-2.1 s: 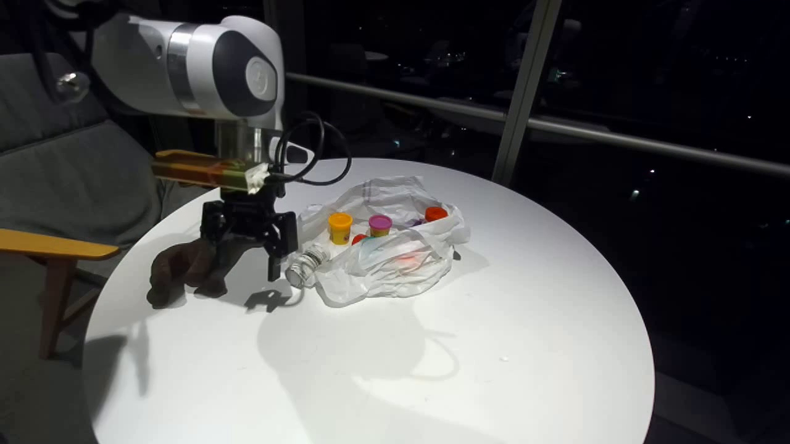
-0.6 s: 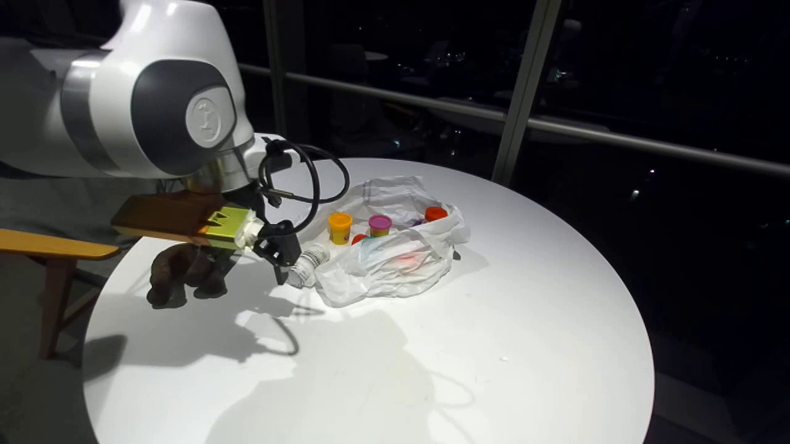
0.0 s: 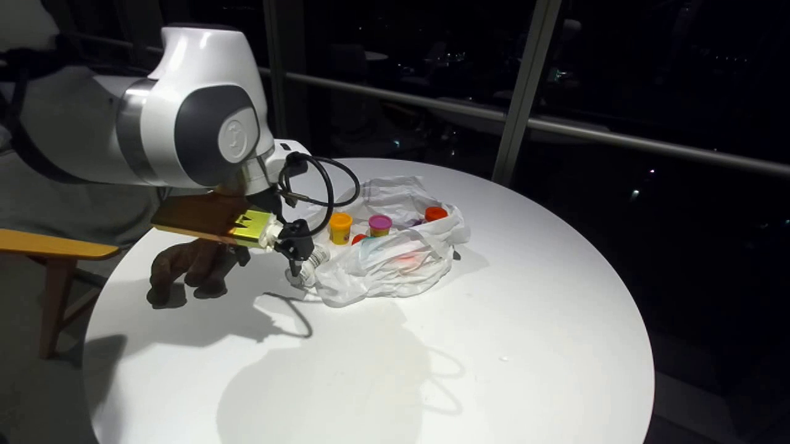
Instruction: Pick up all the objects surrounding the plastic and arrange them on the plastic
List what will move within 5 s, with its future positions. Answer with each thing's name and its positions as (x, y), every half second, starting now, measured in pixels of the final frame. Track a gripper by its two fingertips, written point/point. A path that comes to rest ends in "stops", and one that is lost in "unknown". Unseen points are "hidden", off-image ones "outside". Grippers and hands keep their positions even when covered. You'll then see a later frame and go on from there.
small white bottle: (306, 264) (306, 265) (305, 266) (304, 265) (309, 246) (317, 228) (326, 228) (333, 229) (334, 237) stops
gripper: (293, 271)/(245, 262) (310, 272)/(265, 262) (315, 276)/(282, 268) (308, 274)/(288, 269) (310, 258)/(290, 254) (330, 233)/(310, 230) (345, 248)/(325, 245) (339, 230)/(320, 227) (342, 235)/(323, 232) (359, 216)/(324, 210) (324, 196)/(285, 188)

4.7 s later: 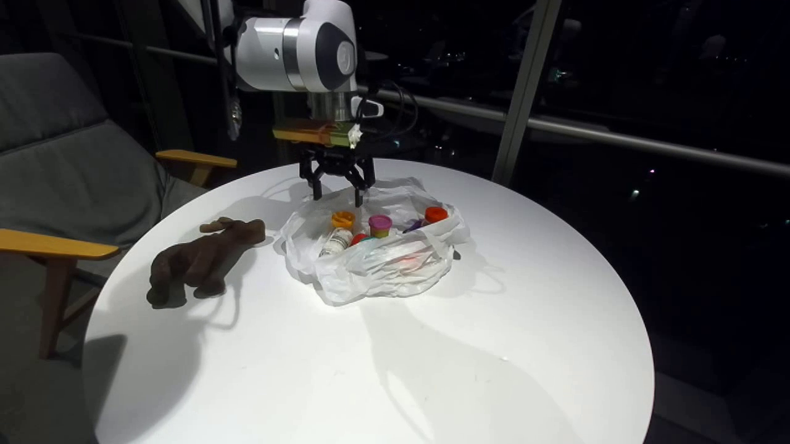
brown plush animal: (204, 258) (204, 258) (202, 257) (199, 256) (202, 253) (249, 211) (293, 178) (324, 194) (355, 205) (377, 200) (364, 213)
gripper: (358, 206)/(320, 200) (300, 195)/(260, 186) (229, 239)/(184, 229) (223, 256)/(177, 252) (222, 252)/(195, 252) (238, 201)/(229, 201) (299, 179)/(292, 179) (324, 194)/(319, 192) (358, 206)/(352, 205) (380, 202)/(375, 201) (366, 214)/(362, 212)

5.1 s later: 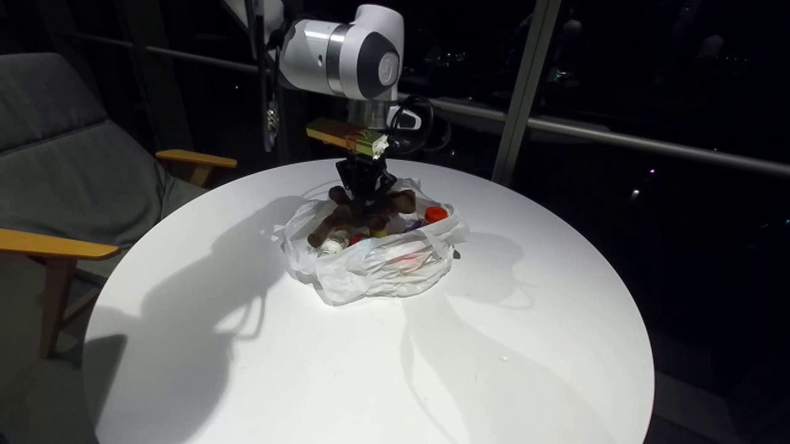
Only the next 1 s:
gripper: (365, 215)/(360, 213) (374, 201)/(356, 193) (384, 151)/(348, 141)

